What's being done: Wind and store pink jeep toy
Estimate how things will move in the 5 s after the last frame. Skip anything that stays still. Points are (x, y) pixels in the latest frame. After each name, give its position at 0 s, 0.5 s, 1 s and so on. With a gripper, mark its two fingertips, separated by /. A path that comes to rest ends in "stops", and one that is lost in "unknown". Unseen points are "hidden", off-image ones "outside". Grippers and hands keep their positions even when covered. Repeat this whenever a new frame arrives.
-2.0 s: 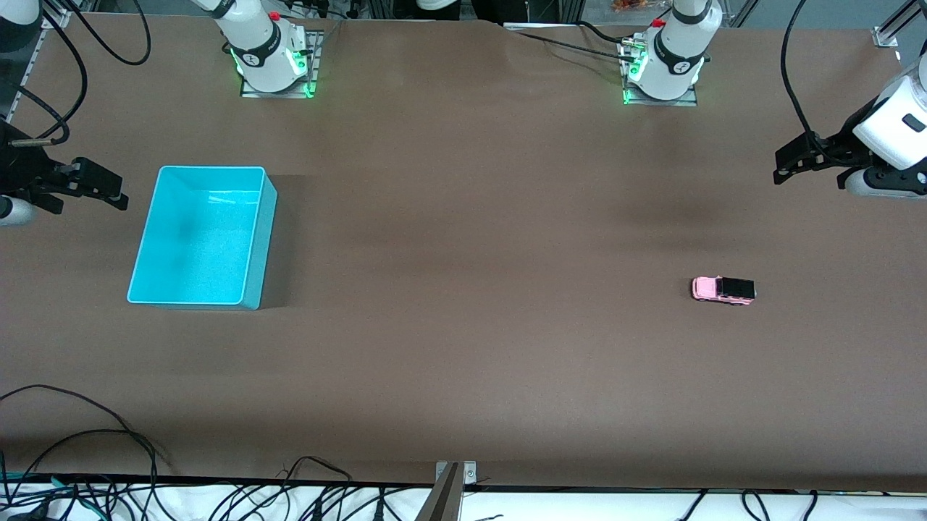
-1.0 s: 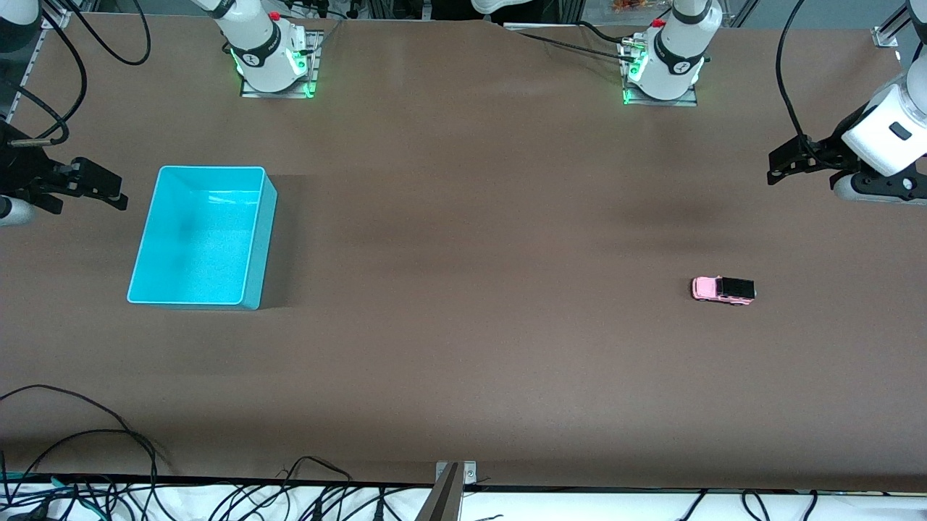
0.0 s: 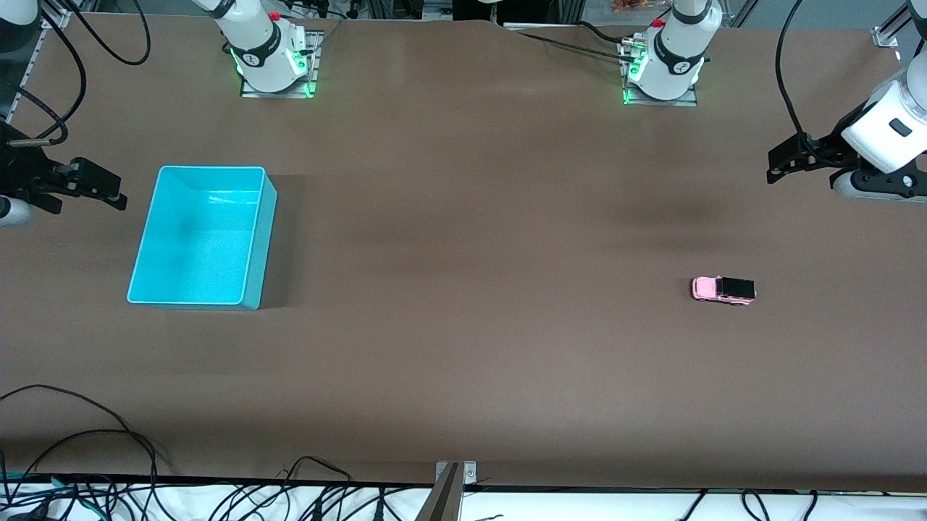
pink toy jeep: (723, 291) (723, 291) (723, 291) (723, 291) (723, 291) (723, 291) (723, 291) (723, 291) (723, 289) (743, 286) (769, 283)
robot's left gripper: (771, 177)/(829, 182) (760, 170)/(817, 177) (769, 169)/(827, 184) (799, 186)/(851, 221) (800, 221)/(822, 268) (764, 265)/(769, 307) (739, 265)/(743, 303) (728, 269)/(732, 304) (727, 279)/(729, 298) (730, 278)/(733, 298) (767, 275)/(769, 294)

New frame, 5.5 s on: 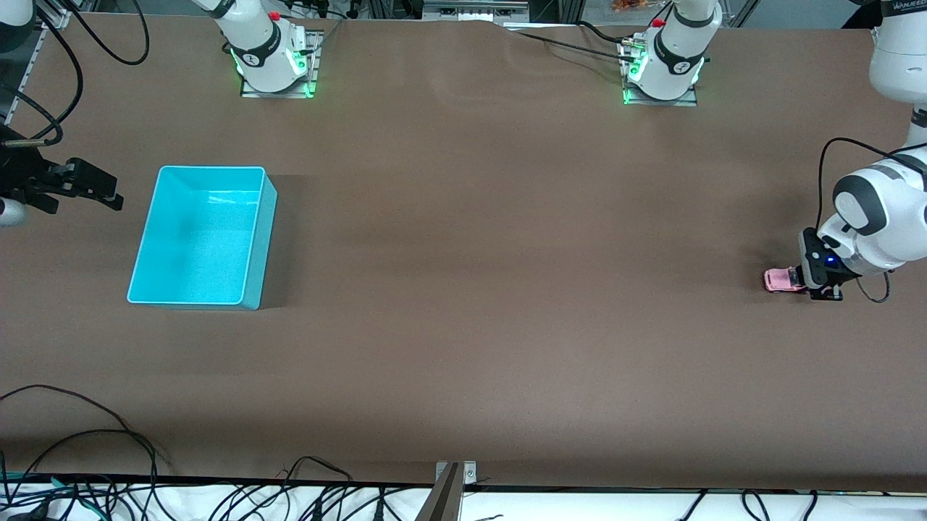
pink toy jeep: (795, 281) (802, 281) (798, 280) (762, 278) (698, 274) (616, 269) (521, 264) (432, 259) (357, 253) (331, 251) (320, 250)
robot's left gripper: (799, 272)/(803, 291) (810, 272)/(814, 291) (817, 268)/(820, 295) (855, 258)/(866, 299) (853, 240)/(878, 282) (819, 230)/(853, 269) (783, 214)/(826, 245) (814, 209)/(874, 230) (775, 179)/(843, 186) (776, 179)/(839, 186) (784, 172)/(848, 181)
robot's right gripper: (58, 207)/(117, 204) (58, 207)/(117, 204) (58, 207)/(117, 204) (58, 207)/(117, 204) (58, 207)/(117, 204) (58, 207)/(117, 204) (58, 207)/(117, 204) (54, 207)/(114, 205) (54, 207)/(113, 205) (54, 207)/(113, 205) (82, 211)/(140, 204)

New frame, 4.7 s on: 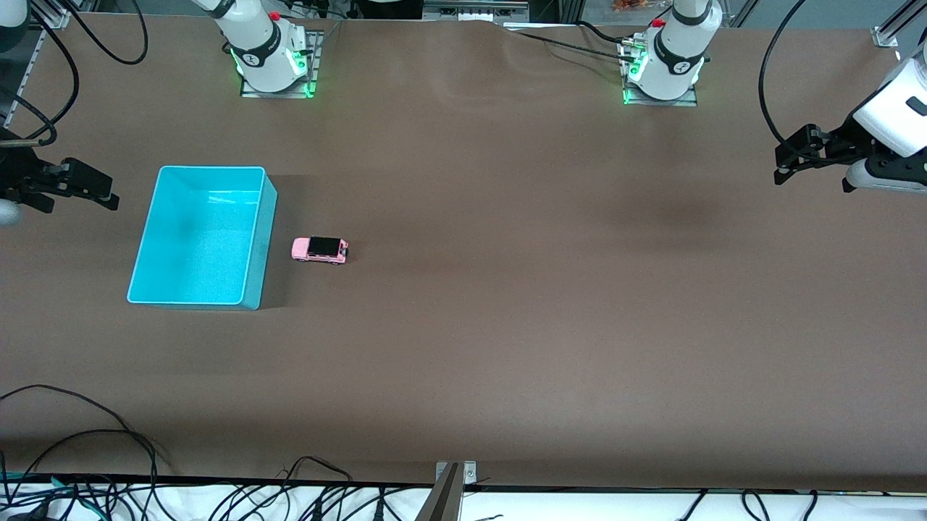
pink toy jeep: (320, 250) (320, 250) (320, 250) (320, 250) (320, 250) (320, 250) (320, 250) (320, 252) (286, 250) (215, 239) (208, 225)
robot's left gripper: (779, 178)/(842, 186) (785, 168)/(849, 177) (798, 155)/(863, 162) (784, 157)/(848, 166) (786, 157)/(849, 166) (785, 182)/(847, 192) (791, 182)/(853, 192) stops
robot's right gripper: (54, 206)/(113, 204) (113, 224)/(167, 206) (182, 239)/(221, 202) (255, 256)/(275, 216) (297, 257)/(311, 221) (319, 257)/(330, 222) (314, 262)/(323, 229) (317, 260)/(322, 241) (286, 260)/(293, 239) (198, 250)/(204, 227) (201, 234)/(205, 213)

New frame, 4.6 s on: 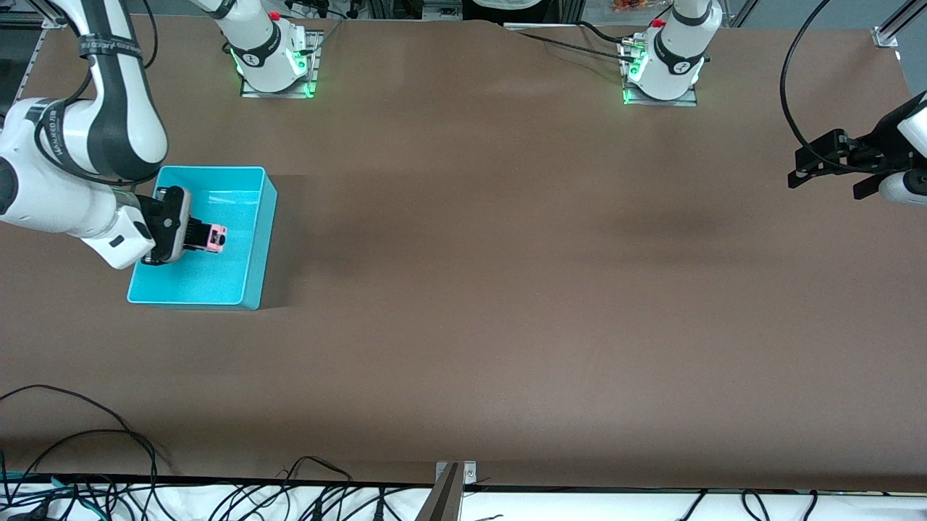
pink toy jeep: (198, 236) (210, 221) (222, 211) (226, 209) stops
robot's left gripper: (792, 181)/(852, 192) (792, 182)/(852, 192) (785, 180)/(846, 190) (783, 174)/(844, 184) (781, 183)/(841, 193) (770, 214)/(827, 223) (772, 214)/(830, 222) (775, 212)/(834, 221) (778, 207)/(838, 216) (779, 188)/(840, 197) (777, 181)/(835, 190)
robot's right gripper: (190, 246)/(195, 223) (206, 231)/(210, 210) (218, 220)/(221, 200) (221, 216)/(225, 195) (209, 232)/(217, 195) (160, 242)/(185, 202) (94, 232)/(146, 212) (54, 214)/(113, 214) (42, 192)/(101, 193) (42, 163)/(101, 163) (44, 164)/(104, 164)

